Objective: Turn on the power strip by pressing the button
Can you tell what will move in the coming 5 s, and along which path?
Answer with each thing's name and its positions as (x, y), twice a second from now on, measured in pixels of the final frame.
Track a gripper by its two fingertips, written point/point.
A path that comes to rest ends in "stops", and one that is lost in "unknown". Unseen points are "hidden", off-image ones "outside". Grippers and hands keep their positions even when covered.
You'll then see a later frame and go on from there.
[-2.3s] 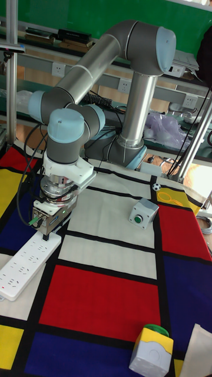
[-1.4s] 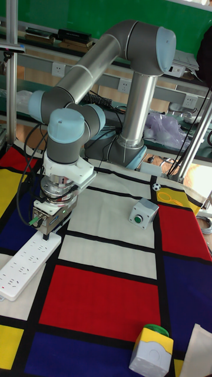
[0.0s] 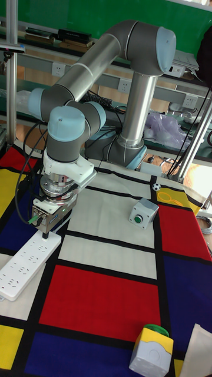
gripper: (45, 238)/(59, 224) (45, 238)/(59, 224) (45, 238)/(59, 224) (45, 238)/(59, 224) (45, 239)/(59, 225) (45, 240)/(59, 226) (45, 241)/(59, 227) (47, 238)/(60, 224) (48, 236)/(61, 222) (46, 236)/(63, 224) (47, 238)/(65, 228)

